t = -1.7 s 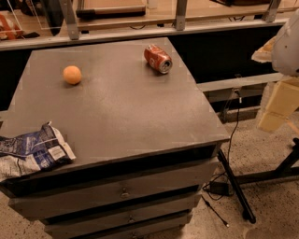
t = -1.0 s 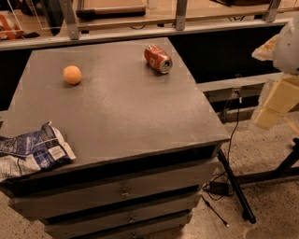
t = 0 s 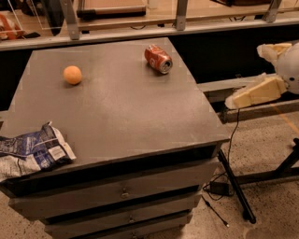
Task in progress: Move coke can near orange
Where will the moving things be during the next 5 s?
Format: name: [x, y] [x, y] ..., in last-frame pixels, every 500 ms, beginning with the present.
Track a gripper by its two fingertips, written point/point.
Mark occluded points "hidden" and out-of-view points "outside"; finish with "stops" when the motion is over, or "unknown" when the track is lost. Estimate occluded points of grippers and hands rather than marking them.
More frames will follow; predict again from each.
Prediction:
robot gripper: [228, 103]/[259, 49] [206, 91]/[245, 46] [199, 86]/[241, 44] [197, 85]/[239, 44] [192, 85]/[231, 46] [184, 84]/[219, 48] [175, 83]/[206, 50] [166, 81]/[195, 51] [157, 80]/[186, 50] [151, 77]/[178, 50] [151, 71]/[173, 50]

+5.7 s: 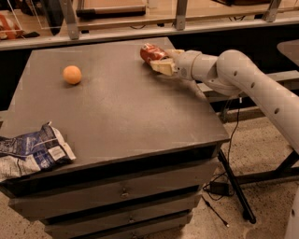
red coke can: [156, 56] [143, 53] [130, 51] [127, 54] [121, 56] [113, 59] [106, 64] [102, 69] [100, 70] stops
robot gripper: [152, 64]/[166, 51] [142, 61]/[154, 47] [132, 57]/[143, 42] [130, 59]/[140, 44] [124, 61]/[135, 46] [116, 64]/[126, 49] [107, 70]/[118, 54] [103, 74]/[115, 59] [101, 76]/[113, 62] [100, 78]/[113, 62] [101, 84]/[122, 57]

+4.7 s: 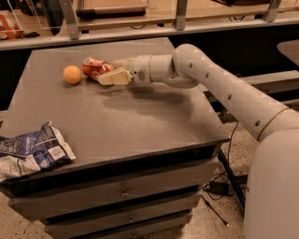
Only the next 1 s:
robot gripper: [99, 80]/[114, 62] [106, 82]/[127, 54] [121, 75]/[144, 43]

